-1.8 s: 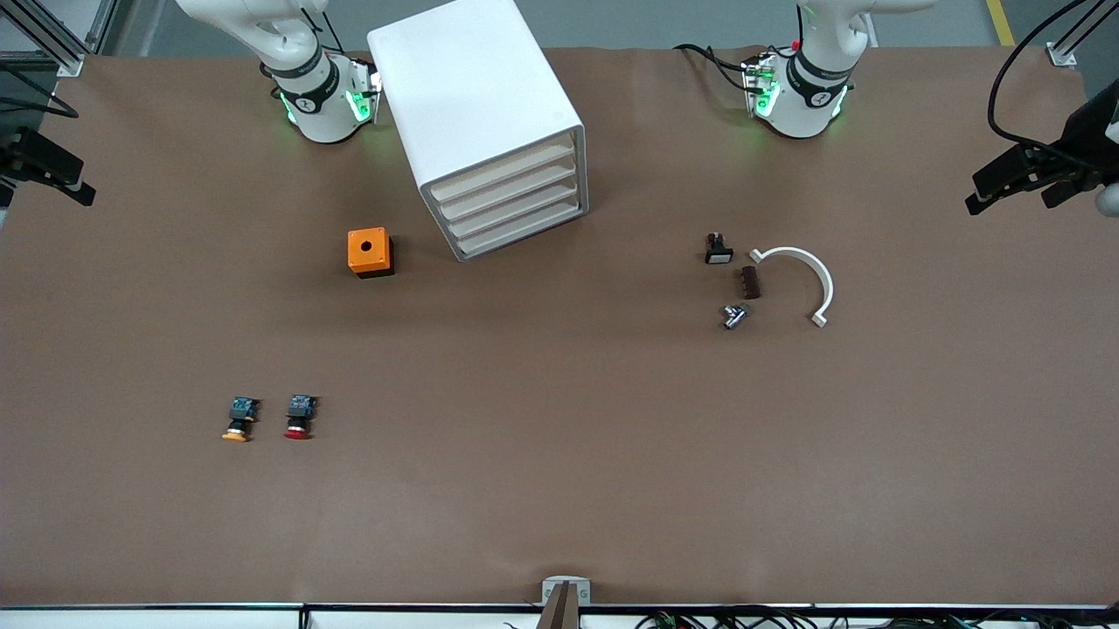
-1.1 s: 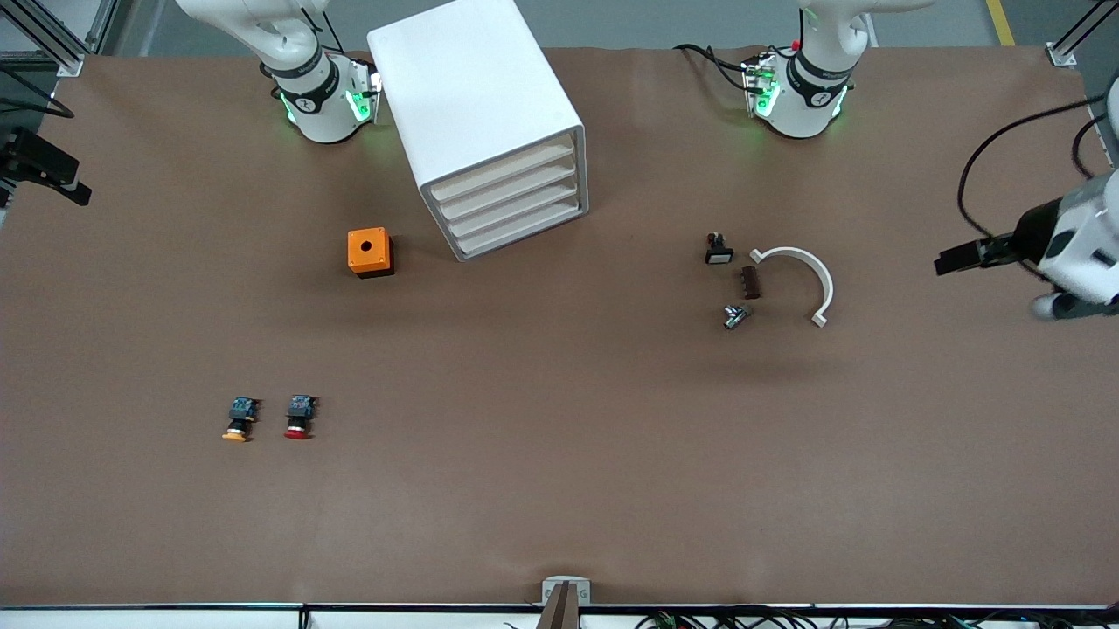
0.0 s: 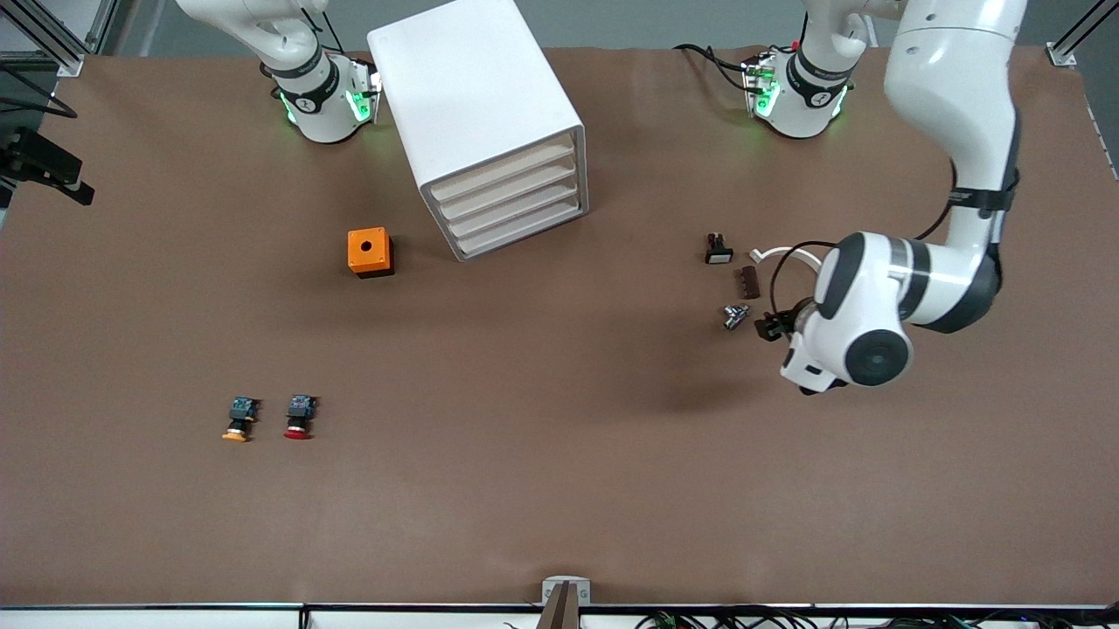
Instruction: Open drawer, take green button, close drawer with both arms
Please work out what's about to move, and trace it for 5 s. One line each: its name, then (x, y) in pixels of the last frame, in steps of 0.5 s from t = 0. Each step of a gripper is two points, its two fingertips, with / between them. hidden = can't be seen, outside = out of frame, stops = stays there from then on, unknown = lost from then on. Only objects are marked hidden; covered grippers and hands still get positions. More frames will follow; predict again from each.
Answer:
white drawer: (497, 168) (497, 168) (497, 168) (497, 168) (497, 168) (497, 168) (497, 168) (497, 168) (513, 202) (525, 223) (526, 227)
green push button: hidden hidden hidden hidden hidden hidden hidden hidden (544, 206) (555, 225) (556, 229)
robot's left gripper: (766, 316)/(815, 298) (669, 315)/(701, 277) (610, 300)/(622, 254) (570, 275)/(572, 235) (562, 230)/(563, 202) (558, 204)/(557, 185) (553, 187)/(552, 178) (553, 184)/(553, 181) (566, 212)/(566, 210) (581, 235)/(581, 232) (583, 250)/(584, 231)
robot's right gripper: (11, 200)/(88, 198) (12, 200)/(89, 198) (12, 200)/(89, 198) (13, 199)/(90, 198) (13, 199)/(90, 197) (9, 199)/(87, 198) (6, 199)/(83, 198) outside/(79, 200) (5, 204)/(85, 204) (49, 263)/(122, 263) (103, 288)/(167, 295)

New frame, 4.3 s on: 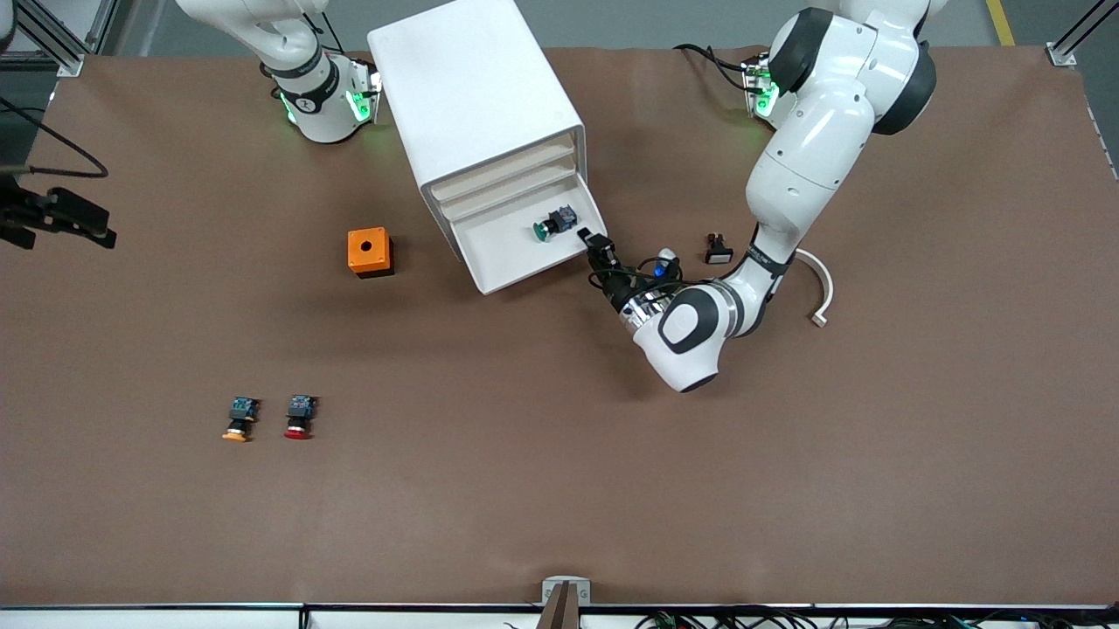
robot's left gripper: (580, 232)/(580, 229) (582, 242)/(582, 230) (589, 285)/(602, 250) (600, 319)/(627, 279) (606, 362)/(639, 327) (604, 377)/(642, 346) (617, 382)/(658, 352) (619, 380)/(659, 349) (620, 377)/(660, 345) (618, 376)/(658, 345) (613, 368)/(652, 339)
robot's right gripper: (36, 243)/(110, 243) (80, 290)/(146, 292) (218, 273)/(272, 297) (392, 244)/(434, 282) (492, 235)/(524, 274) (529, 226)/(558, 262) (540, 218)/(569, 252) (553, 210)/(579, 242) (557, 214)/(578, 239) (560, 220)/(573, 235) (542, 243)/(558, 257)

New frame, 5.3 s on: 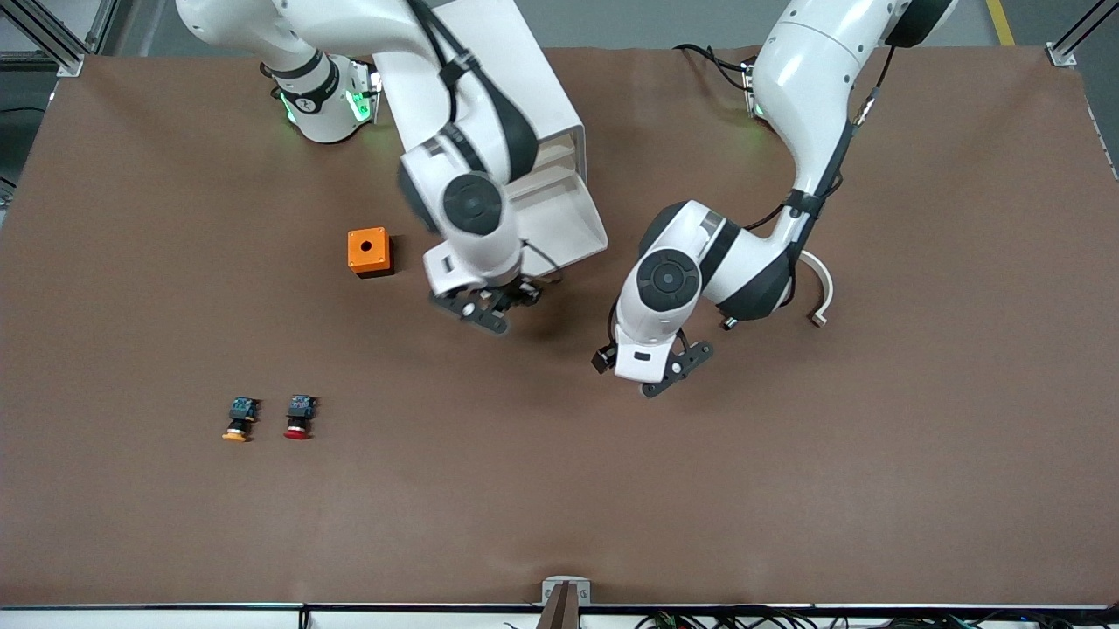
white drawer: (526, 227) (526, 227) (517, 209) (507, 190) (498, 170) stops
robot's left gripper: (609, 362)/(649, 334) (577, 339)/(616, 314) (542, 303)/(583, 282) (514, 270)/(554, 249) (499, 253)/(536, 229) (493, 245)/(527, 218) (492, 245)/(525, 217) (493, 262)/(527, 233) (570, 288)/(612, 255) (754, 267)/(806, 240) (888, 240)/(951, 229)
robot's right gripper: (496, 289)/(516, 299) (377, 363)/(400, 365) (340, 404)/(362, 404) (334, 412)/(355, 412) (328, 413)/(366, 412) (287, 403)/(338, 403) (198, 359)/(256, 360) (105, 294)/(168, 296) (100, 288)/(165, 288) (95, 284)/(160, 283) (68, 282)/(137, 282)

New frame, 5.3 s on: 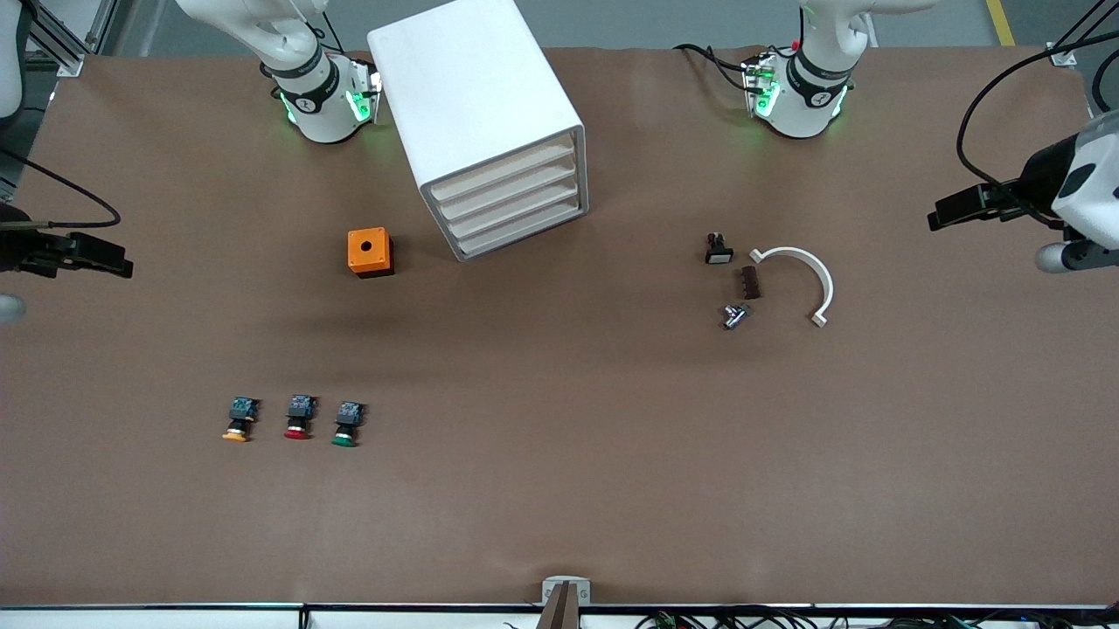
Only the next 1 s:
robot's left gripper: (930, 224)/(995, 215) (933, 214)/(996, 206) (959, 221)/(1029, 215)
robot's right gripper: (56, 269)/(126, 270) (19, 241)/(93, 243) (24, 216)/(96, 217)

